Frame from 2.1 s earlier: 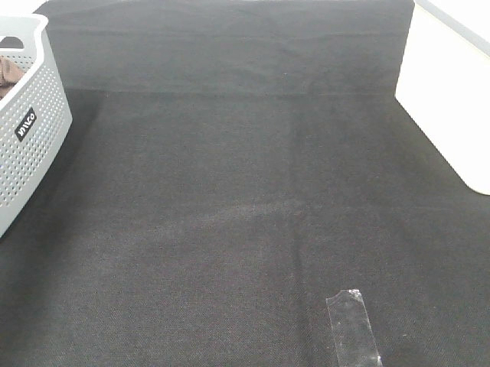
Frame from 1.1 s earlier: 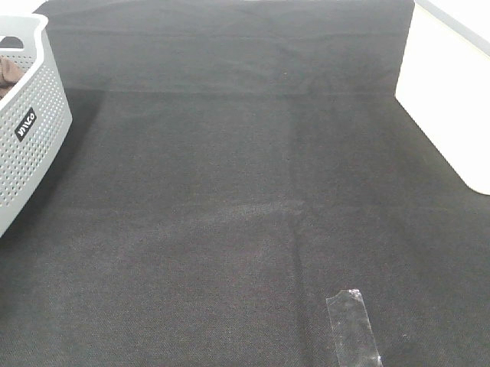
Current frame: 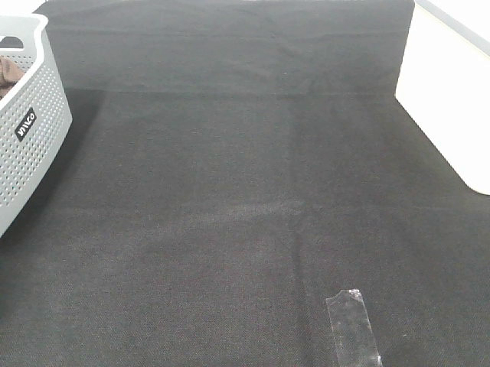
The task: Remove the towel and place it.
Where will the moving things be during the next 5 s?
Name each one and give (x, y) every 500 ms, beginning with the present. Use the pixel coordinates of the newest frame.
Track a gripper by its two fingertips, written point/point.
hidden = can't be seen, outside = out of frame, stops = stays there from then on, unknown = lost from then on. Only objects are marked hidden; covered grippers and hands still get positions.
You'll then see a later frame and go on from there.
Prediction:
brown towel: (8, 76) (8, 76) (8, 76) (9, 60) (37, 55) (71, 52) (91, 55) (108, 60) (120, 62) (128, 66) (134, 64)
right gripper: outside outside outside outside outside (438, 47)/(444, 46) (343, 56)/(352, 54) (225, 67)/(236, 64) (149, 92)/(170, 86) (153, 89)/(163, 86) (167, 85)/(170, 84)

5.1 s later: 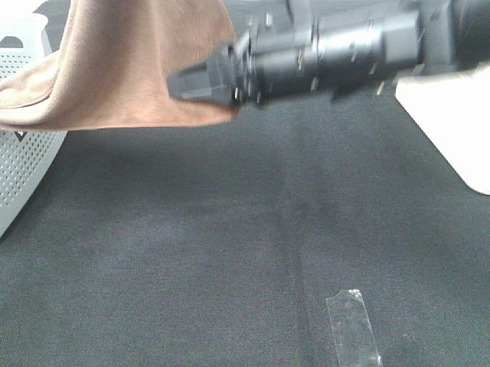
brown towel: (135, 64) (163, 59) (243, 73) (252, 64) (227, 59) (228, 57) (236, 55) (234, 56) (245, 59) (258, 62) (256, 60)
right gripper: (168, 85)/(171, 83) (196, 41)/(199, 40) outside outside outside outside outside outside outside outside outside

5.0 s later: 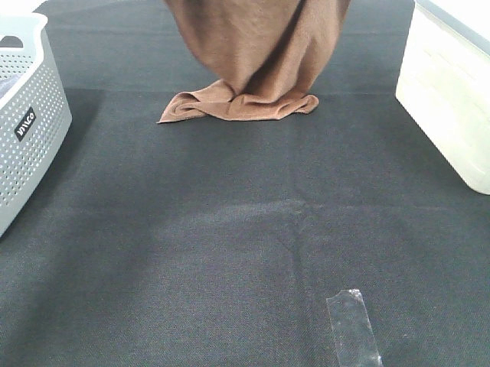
brown towel: (256, 60) (255, 54) (245, 69) (236, 112) (243, 188) (256, 255) (260, 269) (259, 268) (258, 264) stops
left gripper: outside outside outside outside (2, 283)/(4, 283) (6, 353)/(9, 353) outside outside outside outside outside
right gripper: outside outside outside (447, 96)/(452, 99) (456, 205)/(460, 209) (469, 334)/(474, 337) outside outside outside outside outside

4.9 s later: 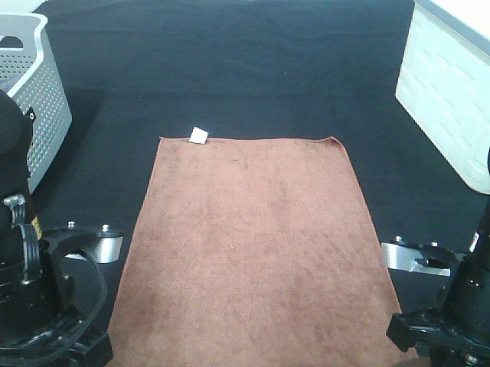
left gripper: outside outside outside (53, 281)/(134, 294) (16, 195)/(86, 207) (39, 163)/(103, 171) (72, 138)/(131, 142) (108, 136)/(159, 136) (131, 150)/(176, 148) (148, 152)/(193, 150) (173, 152)/(212, 152)
right gripper: outside outside outside (392, 261)/(458, 256) (414, 108)/(475, 119) (395, 94)/(453, 105) (370, 101)/(425, 110) (343, 128)/(392, 133) (327, 151)/(372, 154) (314, 147)/(357, 152) (301, 149)/(338, 150)

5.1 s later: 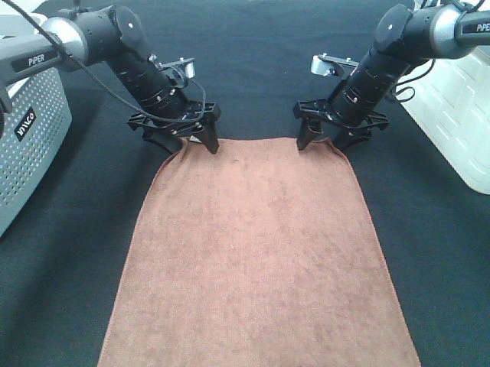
brown towel: (256, 262) (256, 263) (256, 251) (256, 238) (256, 234) (256, 237) (256, 241) (256, 244) stops
left gripper: (176, 152)/(214, 153) (184, 157)/(190, 157) (186, 126)/(190, 125) (188, 92)/(192, 90) (189, 81)/(193, 80) (191, 90)/(195, 89) (191, 105)/(195, 103) (191, 105)/(197, 104) (190, 94)/(200, 93) (189, 86)/(202, 86) outside
right gripper: (300, 150)/(336, 150) (318, 152)/(324, 152) (319, 118)/(323, 118) (319, 82)/(323, 82) (318, 71)/(321, 72) (317, 86)/(321, 86) (318, 98)/(322, 99) (316, 98)/(321, 99) (314, 91)/(323, 92) (313, 86)/(325, 87) outside

